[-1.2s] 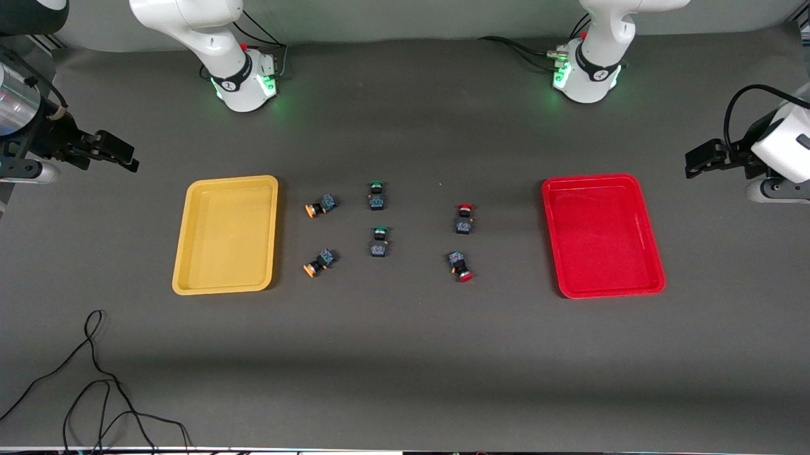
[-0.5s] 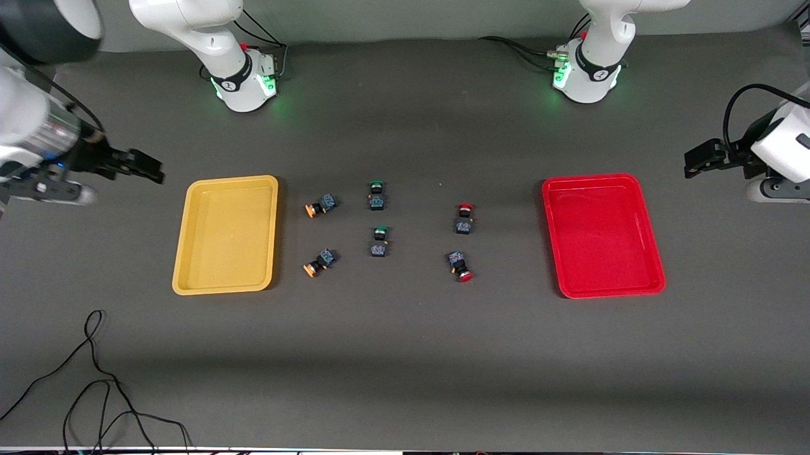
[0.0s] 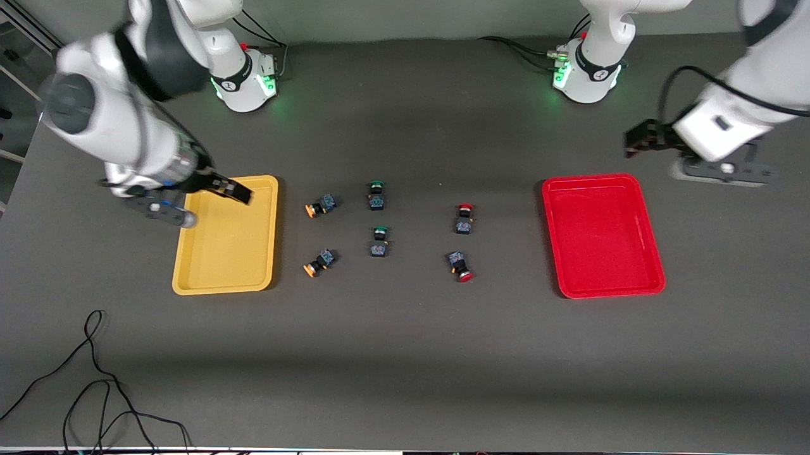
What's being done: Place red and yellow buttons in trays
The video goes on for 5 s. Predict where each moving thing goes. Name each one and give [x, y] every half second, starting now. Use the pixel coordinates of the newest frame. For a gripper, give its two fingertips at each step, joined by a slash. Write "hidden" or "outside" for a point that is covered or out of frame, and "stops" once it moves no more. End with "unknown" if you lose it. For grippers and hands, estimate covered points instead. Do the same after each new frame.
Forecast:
yellow push button: [321, 206] [321, 206] [321, 206] [321, 206] [321, 206] [308, 204] [273, 200] [208, 196] [222, 207] stops
red push button: [464, 220] [464, 220] [464, 220] hidden hidden hidden [560, 227] [600, 237] [590, 240] hidden hidden
robot's left gripper: [632, 155]/[681, 159] [495, 177]/[538, 178] [447, 207]/[482, 209] [446, 217]/[478, 219] [455, 221]/[470, 221] [477, 233]/[493, 232] [568, 230]/[585, 230] [592, 242]/[608, 242] [583, 242]/[616, 242] [544, 251]/[583, 246] [467, 265]/[504, 258]
robot's right gripper: [210, 187]/[247, 201] [281, 196]/[305, 216] [309, 202]/[327, 225] [317, 195]/[334, 218] [320, 197]/[332, 214] [322, 201]/[330, 211] [274, 193]/[283, 204] [207, 191]/[216, 201] [225, 203]/[233, 212] [221, 201]/[237, 217] [217, 209]/[237, 232]

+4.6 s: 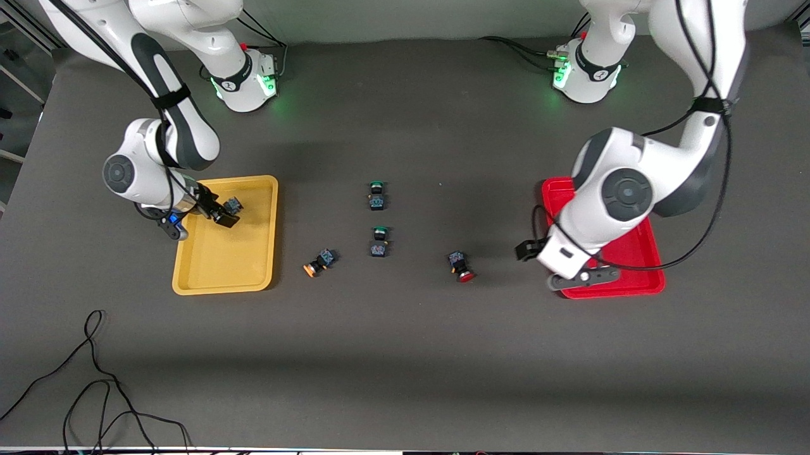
yellow push button: [319, 263] [319, 263] [319, 263] [319, 263] [319, 263] [304, 260] [286, 257] [245, 248] [229, 246] stops
red push button: [459, 265] hidden hidden hidden hidden hidden [634, 249] [630, 251] stops
robot's left gripper: [526, 258]/[565, 252] [450, 266]/[485, 260] [444, 270]/[476, 263] [450, 270]/[472, 264] [478, 268]/[492, 264] [569, 245]/[585, 244] [628, 250]/[643, 252] [631, 244]/[663, 251] [676, 211]/[723, 217] [694, 164]/[748, 171] [695, 159]/[750, 166]
robot's right gripper: [217, 200]/[236, 220] [230, 214]/[249, 239] [294, 243]/[311, 272] [315, 251]/[330, 279] [317, 252]/[331, 277] [322, 260]/[329, 272] [293, 251]/[301, 264] [219, 241]/[229, 252] [230, 242]/[239, 251] [220, 239]/[240, 258] [170, 219]/[198, 237]

